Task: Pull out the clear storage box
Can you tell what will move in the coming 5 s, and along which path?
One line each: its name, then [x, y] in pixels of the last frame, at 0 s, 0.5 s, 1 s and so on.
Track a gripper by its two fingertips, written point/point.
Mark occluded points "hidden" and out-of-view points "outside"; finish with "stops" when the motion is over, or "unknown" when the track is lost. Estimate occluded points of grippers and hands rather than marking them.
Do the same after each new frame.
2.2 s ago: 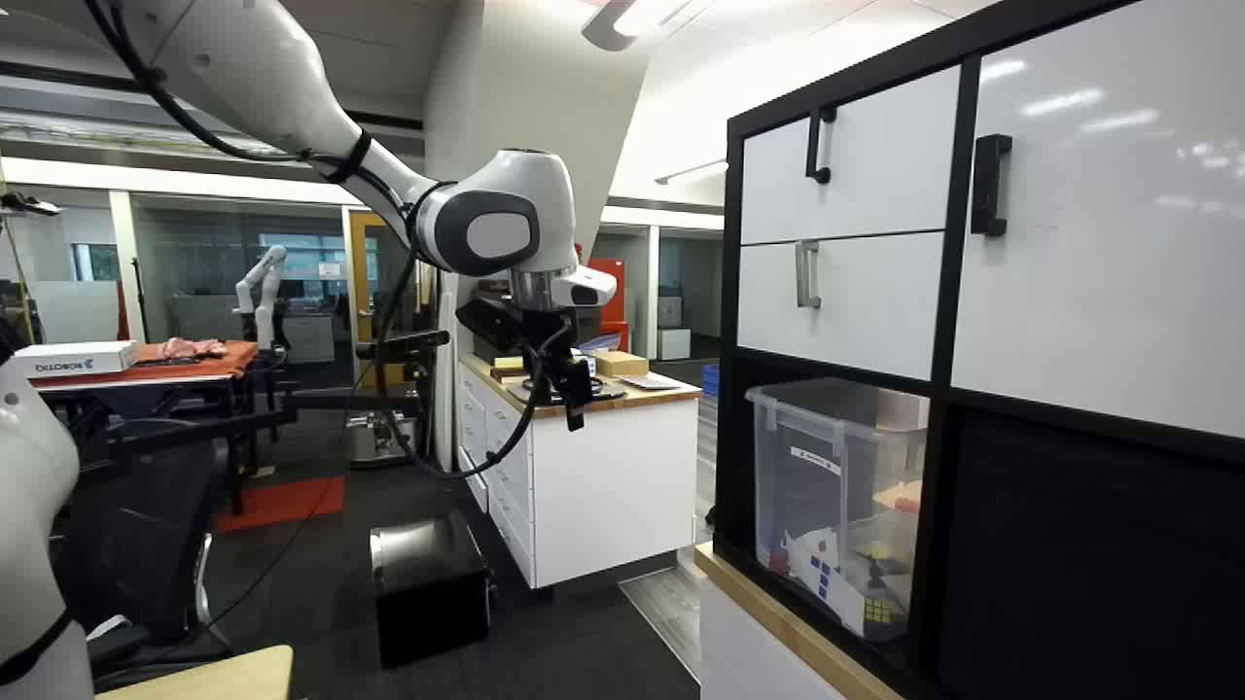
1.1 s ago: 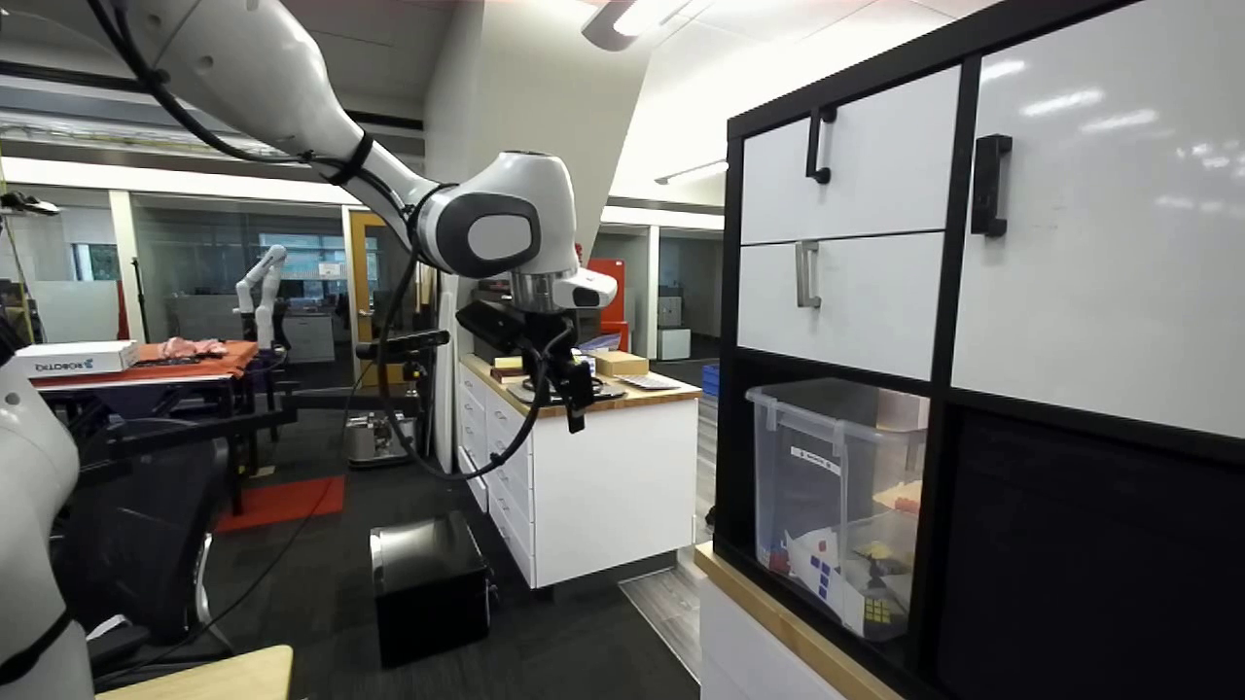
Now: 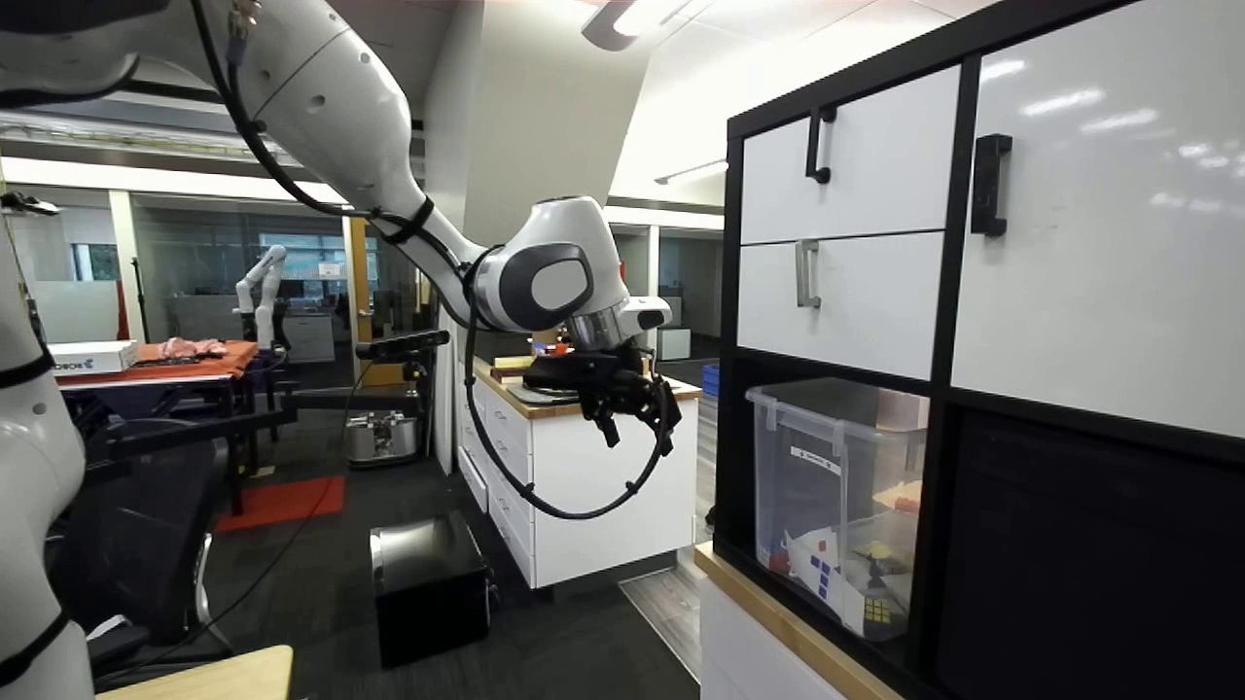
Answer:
gripper: [666, 451]/[617, 444] [679, 454]/[630, 448] [679, 454]/[630, 448] [680, 452]/[630, 448] [710, 429]/[656, 435] [747, 421]/[691, 436] [756, 389]/[704, 415] [751, 365]/[704, 400] [758, 377]/[714, 412] [767, 382]/[726, 417] [769, 386]/[733, 417]

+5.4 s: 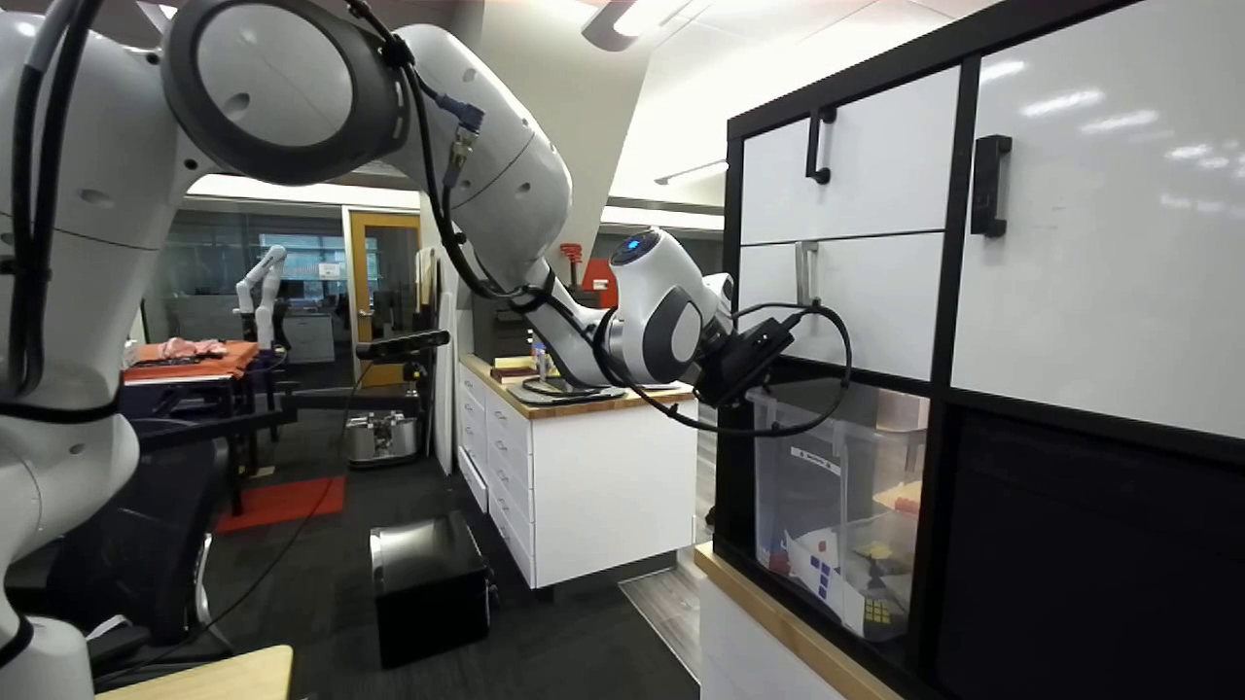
clear plastic storage box: [860, 504] [858, 504] [856, 504] [840, 507] [822, 510] [806, 514] [797, 517] stops
gripper: [766, 390]/[746, 407] [764, 393]/[754, 402] [759, 396]/[749, 405] [738, 398]/[729, 407] [707, 399]/[697, 409] [681, 398]/[671, 409] [671, 383]/[647, 408] [666, 379]/[621, 414] [664, 376]/[613, 395] [713, 360]/[654, 373] [734, 370]/[673, 375]

